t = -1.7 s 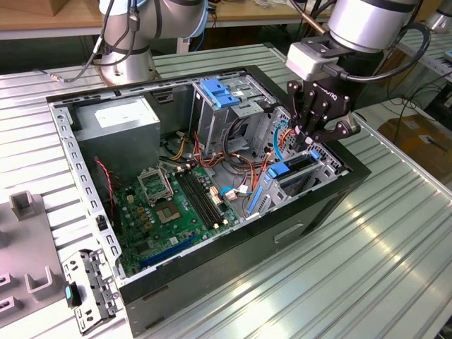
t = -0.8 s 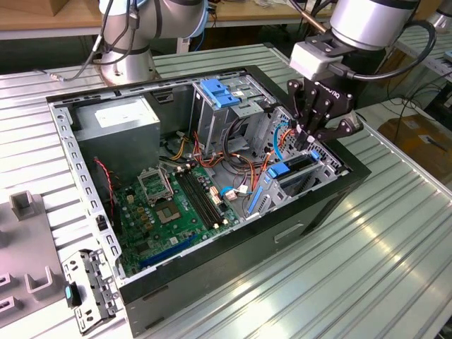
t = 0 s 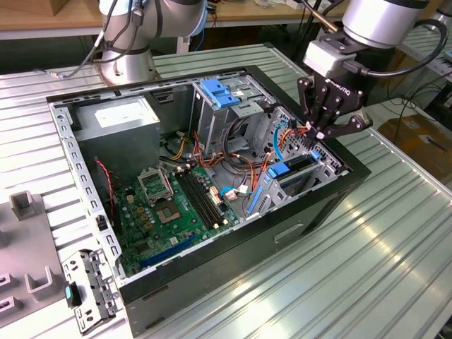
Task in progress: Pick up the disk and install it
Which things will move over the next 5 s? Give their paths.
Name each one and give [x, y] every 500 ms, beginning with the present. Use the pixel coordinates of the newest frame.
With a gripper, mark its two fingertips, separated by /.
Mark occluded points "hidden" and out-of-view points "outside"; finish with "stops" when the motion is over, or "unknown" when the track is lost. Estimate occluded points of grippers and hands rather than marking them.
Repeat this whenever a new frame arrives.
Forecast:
black SATA power connector: [309, 133] [313, 130] [316, 129] [318, 128] stops
gripper: [311, 143]/[311, 144] [313, 142]/[314, 143] [316, 141]/[316, 142] [318, 140]/[319, 141] [321, 140]/[321, 140] [323, 138]/[324, 139] [325, 138]/[325, 138] [326, 137]/[326, 137] stops

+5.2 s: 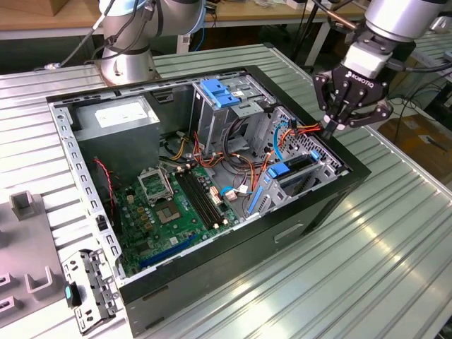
gripper: [328, 135]/[328, 135] [328, 134]/[328, 134] [324, 124]/[324, 124] [323, 122]/[323, 122] [323, 122]/[323, 122] [320, 121]/[327, 124] [318, 121]/[328, 124] [317, 122]/[328, 125] [316, 124]/[327, 126] [316, 125]/[327, 126] [319, 125]/[324, 126]

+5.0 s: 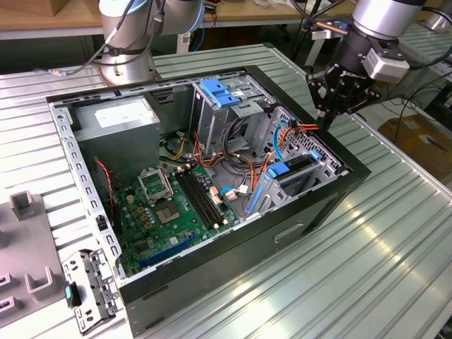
black SATA power connector: [321, 127] [321, 127] [320, 127] [318, 128] [316, 129] [315, 129] [313, 130] stops
gripper: [319, 125]/[324, 126] [321, 124]/[324, 125] [319, 125]/[322, 126] [318, 126]/[321, 126] [315, 127]/[318, 127] [315, 127]/[318, 128] [313, 127]/[317, 128] stops

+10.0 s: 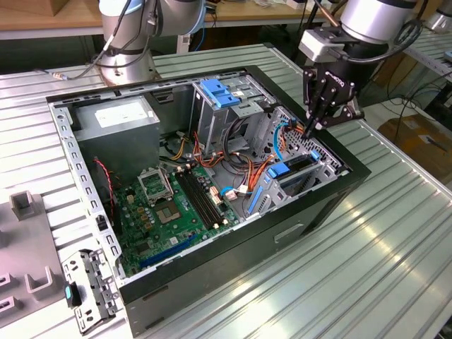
black SATA power connector: [306, 135] [305, 139] [303, 141] [302, 143] [302, 145] [301, 148] [301, 150] [301, 151] stops
gripper: [310, 132]/[312, 135] [310, 135]/[312, 138] [308, 138]/[310, 140] [306, 139]/[308, 142] [304, 142]/[306, 145] [306, 147]/[308, 149] [304, 149]/[306, 152] stops

